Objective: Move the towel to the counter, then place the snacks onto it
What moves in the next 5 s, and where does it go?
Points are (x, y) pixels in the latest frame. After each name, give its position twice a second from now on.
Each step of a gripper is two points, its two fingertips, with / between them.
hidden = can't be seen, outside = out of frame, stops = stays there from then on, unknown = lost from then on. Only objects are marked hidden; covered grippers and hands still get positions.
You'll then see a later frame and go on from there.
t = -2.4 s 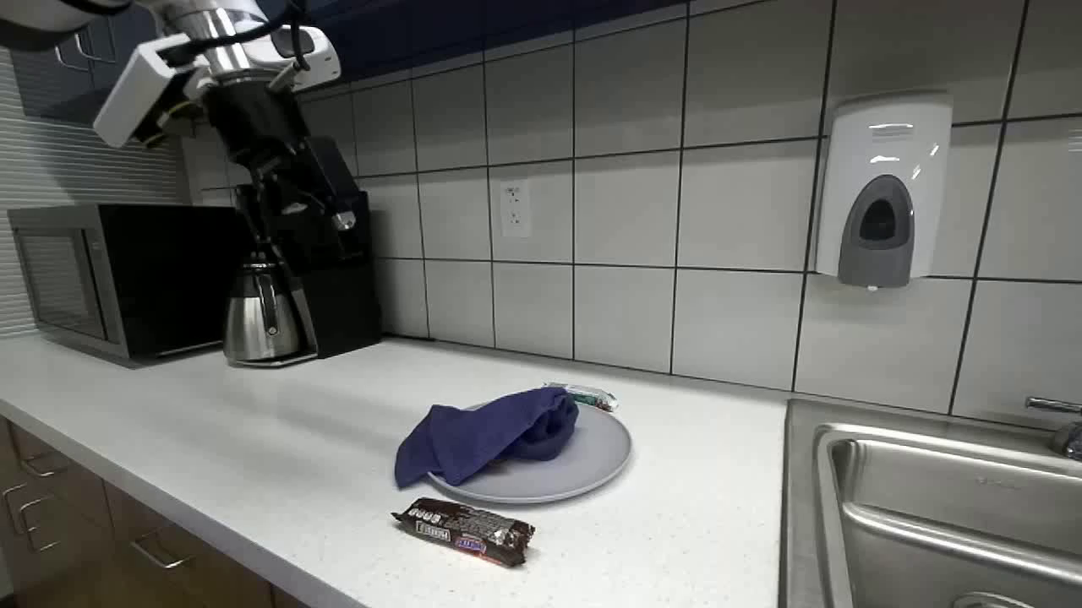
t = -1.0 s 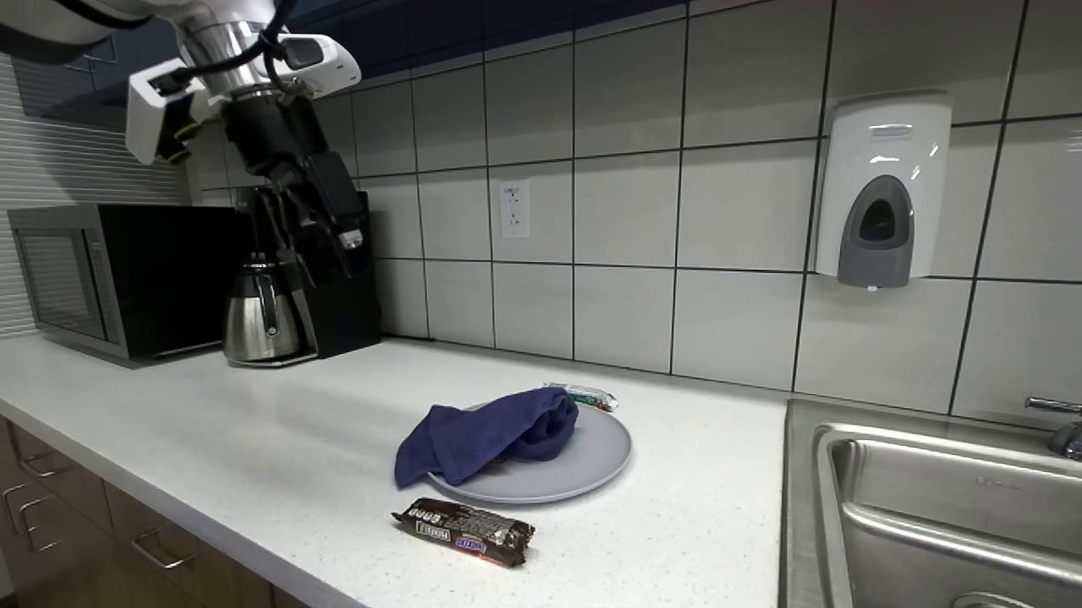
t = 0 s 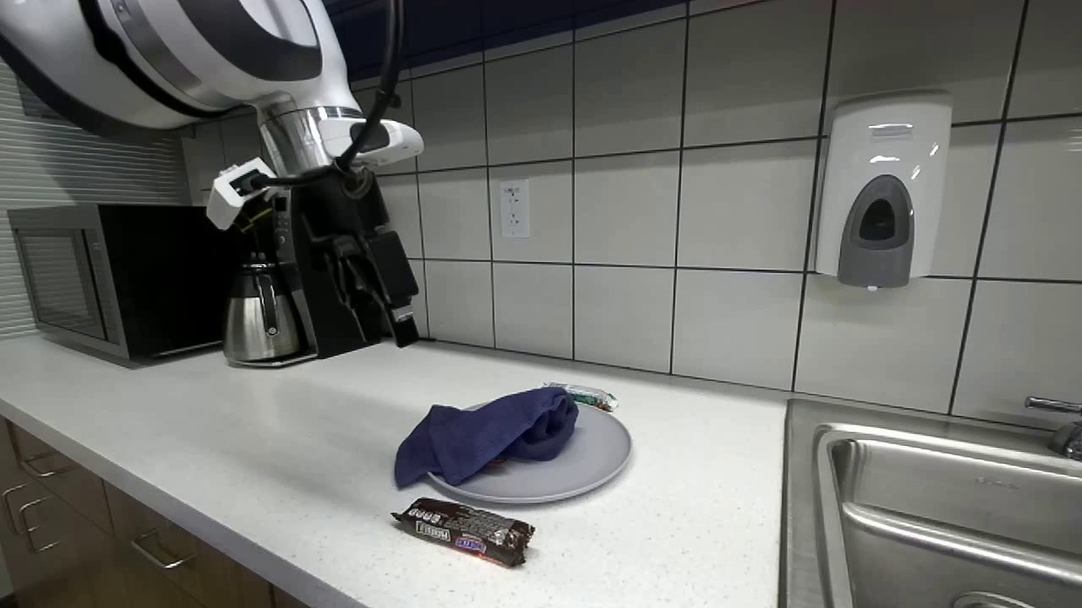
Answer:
gripper: (406, 342)/(374, 337) (432, 366)/(399, 357) (446, 377)/(413, 364) (459, 384)/(425, 370) (484, 391)/(445, 381) (517, 399)/(473, 392) (540, 408)/(497, 402) (546, 424)/(502, 417) (537, 439)/(507, 433) (524, 436)/(517, 435) (513, 418)/(508, 417)

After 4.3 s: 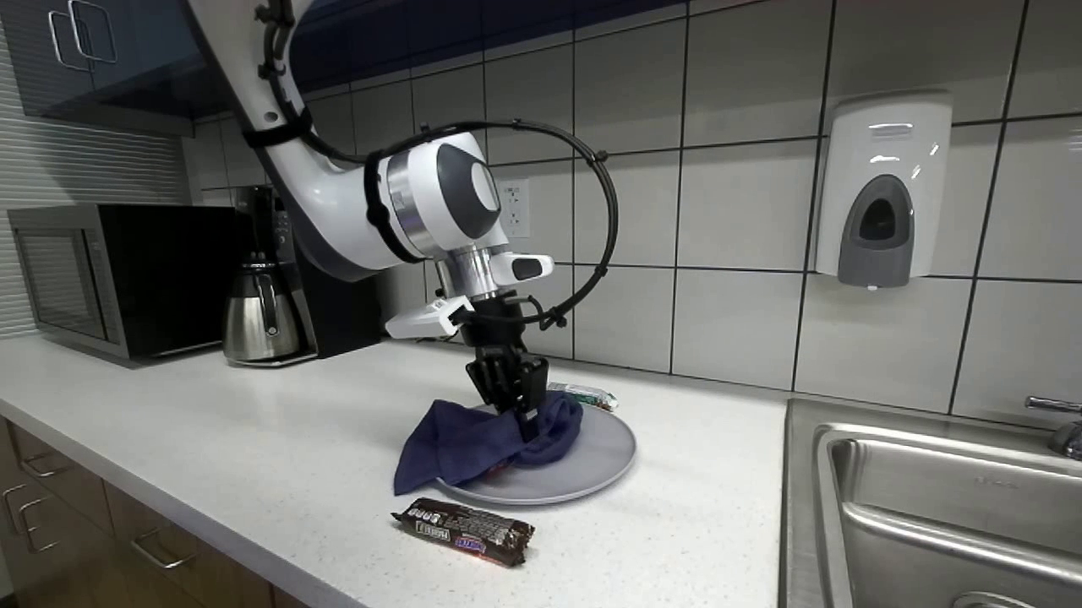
dark blue towel: (485, 439) (487, 426) (485, 410) (456, 393) (424, 377) (407, 383) (397, 394) stops
gripper: (529, 439)/(515, 436) (517, 428)/(512, 427) (501, 396)/(496, 396) (470, 372)/(465, 371) (440, 357)/(435, 357) (421, 364)/(417, 364) (420, 381)/(415, 380) (428, 384)/(418, 384) (454, 366)/(421, 365) (487, 351)/(447, 349) (508, 351)/(471, 348)

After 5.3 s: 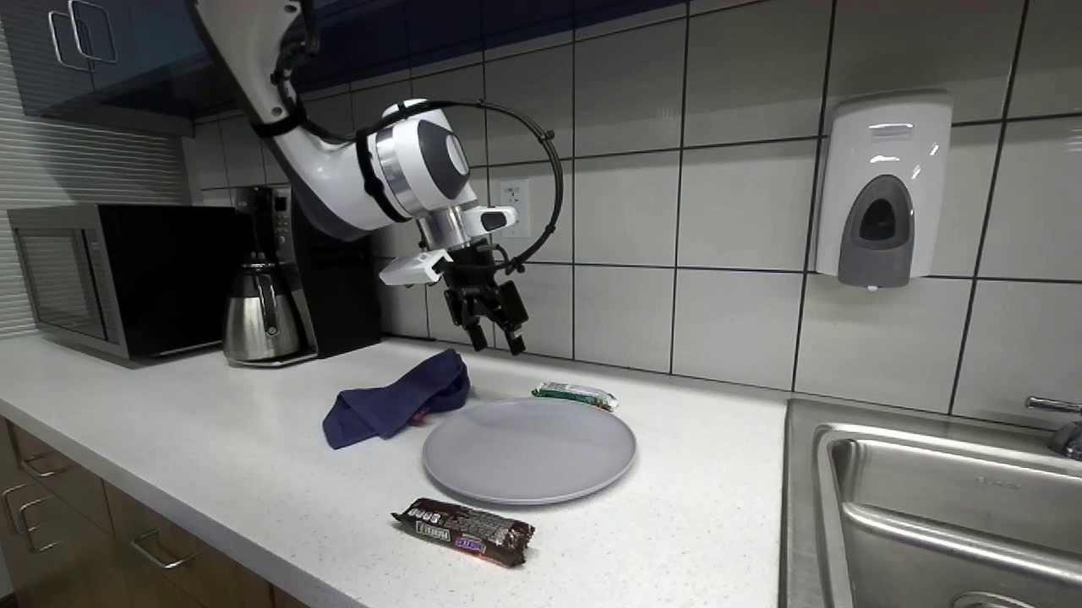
gripper: (518, 353)/(482, 349) (530, 359)/(496, 355) (540, 364)/(510, 359) (547, 370)/(520, 363) (561, 376)/(536, 369) (566, 384)/(545, 374) (575, 376)/(557, 367) (570, 373)/(559, 364) (558, 375)/(556, 365) (554, 378)/(558, 366) (560, 387)/(566, 374)

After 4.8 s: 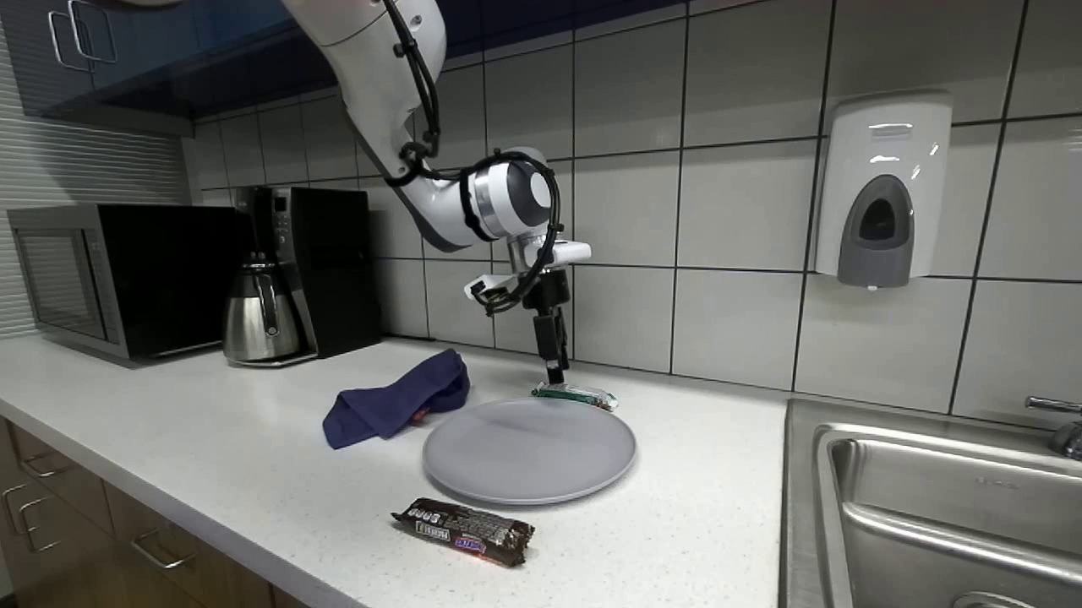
gripper: (557, 384)/(562, 371) (565, 392)/(571, 378) (567, 390)/(575, 376) (567, 390)/(576, 375) (572, 394)/(580, 379) (572, 399)/(581, 385) (574, 401)/(582, 389) (579, 401)/(583, 395) (579, 401)/(583, 395) (579, 399)/(583, 393) (578, 386)/(581, 379)

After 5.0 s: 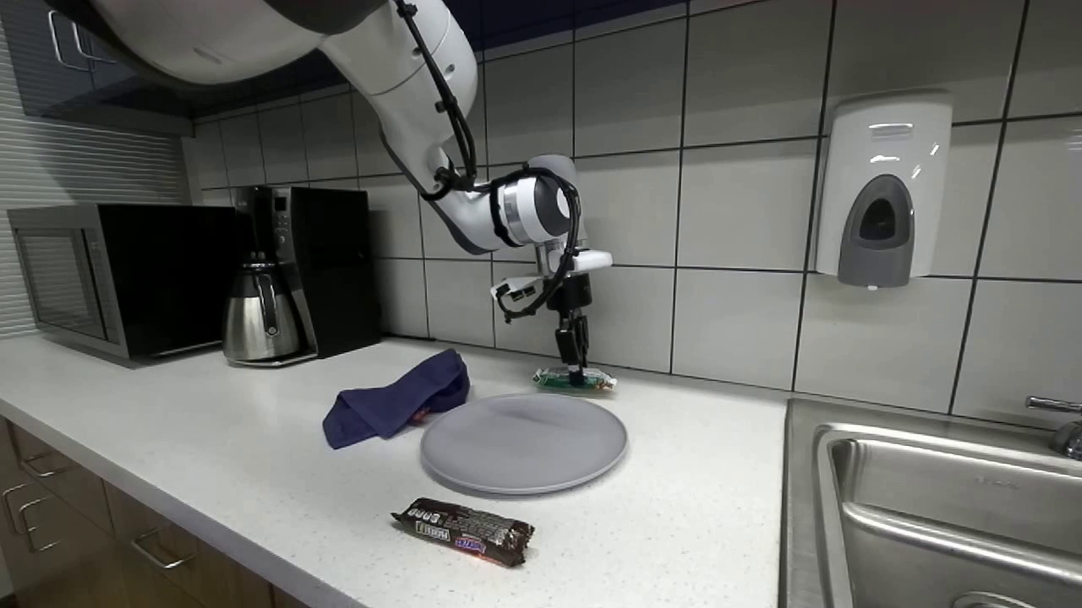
green and white snack bar: (575, 382) (564, 371) (552, 378) (543, 393) (541, 409) (543, 419) stops
gripper: (578, 386)/(581, 379) (568, 377)/(572, 370) (556, 380)/(561, 373) (545, 399)/(552, 391) (538, 411)/(547, 402) (529, 396)/(549, 380) (501, 396)/(529, 379) (454, 410)/(495, 391) (436, 423)/(488, 402) (433, 458)/(494, 431) (424, 497)/(489, 462)

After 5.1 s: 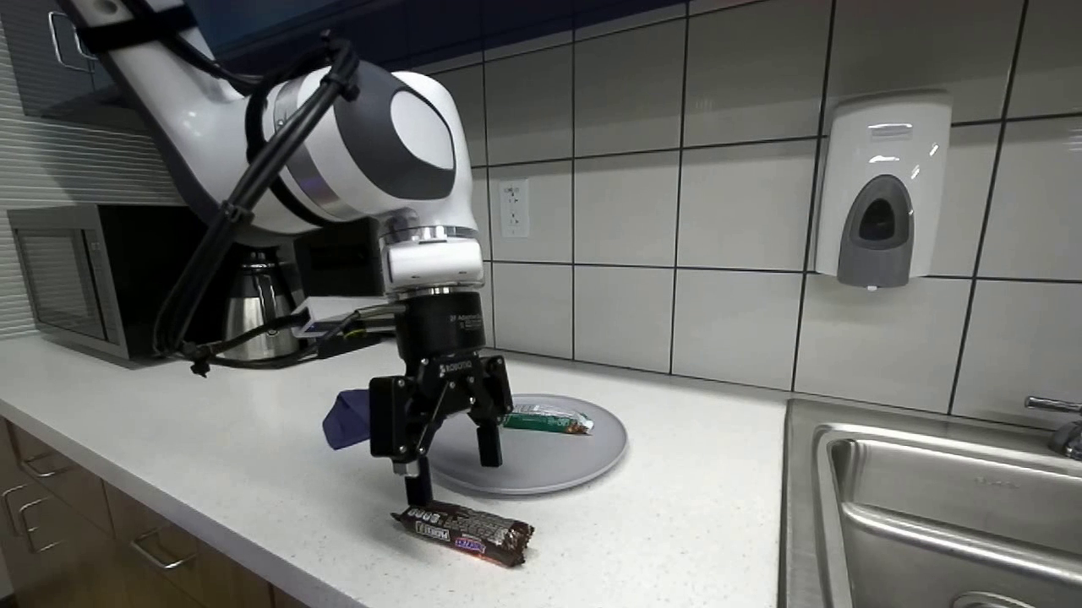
brown wrapped snack bar: (465, 530) (465, 530) (465, 530) (465, 530) (465, 530) (465, 530) (465, 530) (454, 541) (450, 542) (456, 518) (466, 478)
gripper: (422, 501)/(487, 466) (406, 534)/(476, 493) (403, 547)/(474, 503) (409, 545)/(478, 501) (409, 556)/(478, 511) (414, 561)/(481, 514) (421, 564)/(483, 520) (447, 561)/(470, 544) (454, 556)/(465, 548) (462, 532)/(472, 524) (473, 490)/(482, 482)

